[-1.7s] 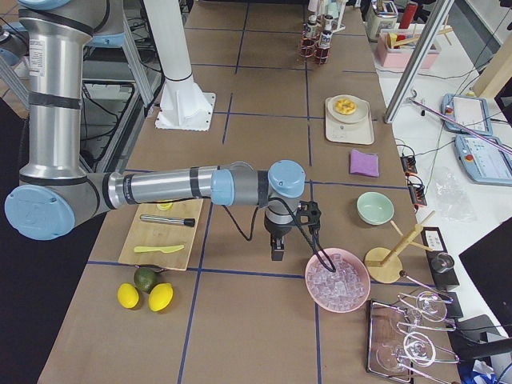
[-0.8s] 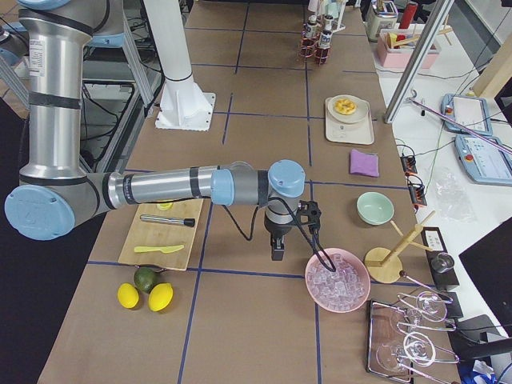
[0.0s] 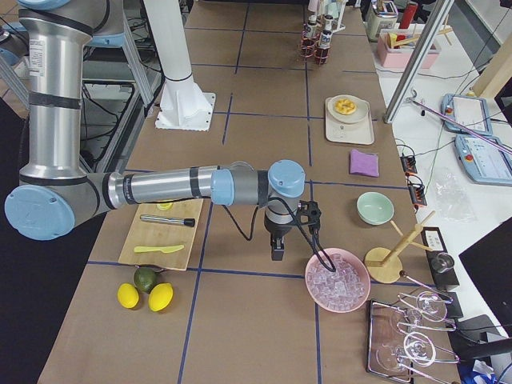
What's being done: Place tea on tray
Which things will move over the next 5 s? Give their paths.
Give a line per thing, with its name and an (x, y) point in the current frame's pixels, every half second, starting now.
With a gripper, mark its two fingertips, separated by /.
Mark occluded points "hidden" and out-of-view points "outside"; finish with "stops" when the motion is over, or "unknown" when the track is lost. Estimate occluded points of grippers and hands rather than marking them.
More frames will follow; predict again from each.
robot's left gripper: outside outside/(299, 3) (306, 7)/(304, 13) (309, 11)/(307, 17) (311, 15)/(310, 21) stops

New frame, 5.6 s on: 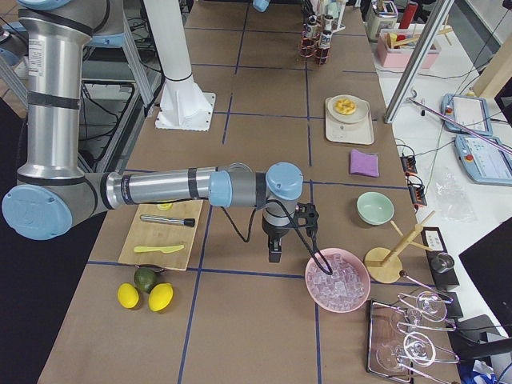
dark tea bottle with white cap: (309, 38) (309, 36) (310, 33) (310, 28) (310, 21) (309, 15) (304, 11) (299, 8) (298, 25) (295, 47) (292, 68)
robot's left gripper: (314, 18)/(313, 22) (315, 18)/(314, 21) (318, 14)/(317, 17) (319, 11)/(318, 13) (315, 3)/(315, 5) outside outside outside (306, 1)/(306, 2) (298, 24)/(299, 27) (294, 47)/(294, 50)

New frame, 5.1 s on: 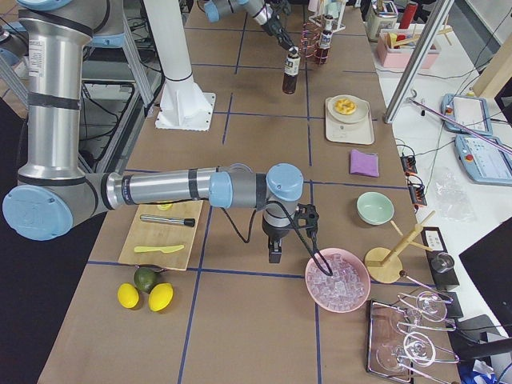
dark tea bottle with white cap: (291, 71) (293, 83) (296, 94) (297, 100) stops
robot's left gripper: (295, 51)/(295, 54) (301, 71)/(302, 75) (300, 79)/(301, 83) (299, 78)/(300, 85) (295, 64)/(297, 74) (293, 45)/(292, 54) (292, 25)/(291, 35) outside/(296, 8) outside outside outside
robot's right gripper: (272, 232)/(273, 259) (272, 232)/(273, 258) (272, 231)/(273, 258) (272, 231)/(273, 258) (272, 231)/(273, 258) (272, 231)/(273, 258) (273, 230)/(274, 257) (275, 226)/(277, 252) (282, 204)/(285, 229) (291, 158)/(296, 180) (295, 103)/(297, 123)

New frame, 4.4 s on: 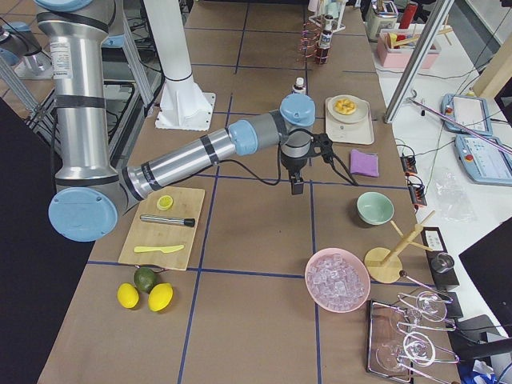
robot's right gripper: (289, 172)/(294, 195) (295, 116)/(298, 136) (298, 81)/(299, 99) (304, 67)/(303, 83) (304, 65)/(303, 81) (305, 64)/(304, 78) (308, 69)/(307, 81) (303, 75)/(304, 85) (298, 78)/(300, 87) stops

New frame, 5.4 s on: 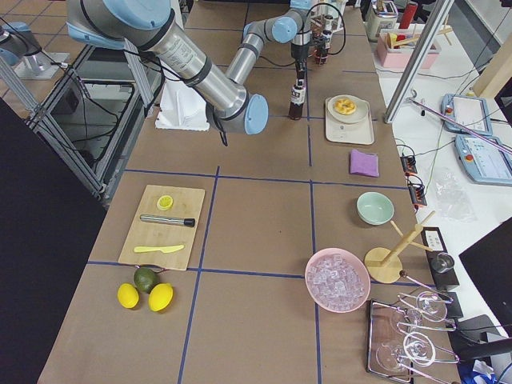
dark tea bottle with white cap: (297, 100) (300, 100) (323, 102) (345, 105) (345, 115) (345, 120) stops
robot's right gripper: (299, 81)/(300, 86) (302, 81)/(302, 85) (323, 78)/(324, 82) (352, 85)/(353, 89) (354, 95)/(355, 100) (351, 98)/(352, 103) (354, 88)/(356, 100) (359, 83)/(362, 98) (341, 119)/(349, 136) (307, 166)/(317, 187) (268, 206)/(275, 230)

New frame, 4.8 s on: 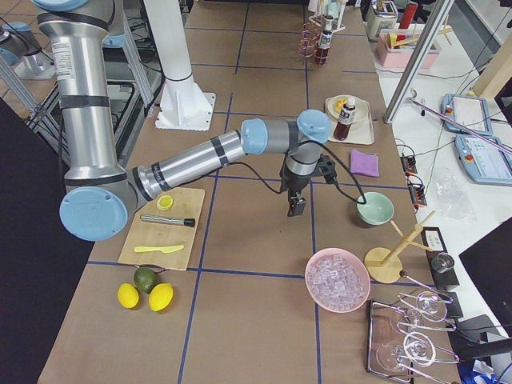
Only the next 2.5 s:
robot's right gripper: (283, 192)/(291, 215) (252, 224)/(257, 249) (235, 241)/(236, 269) (232, 248)/(233, 276) stops

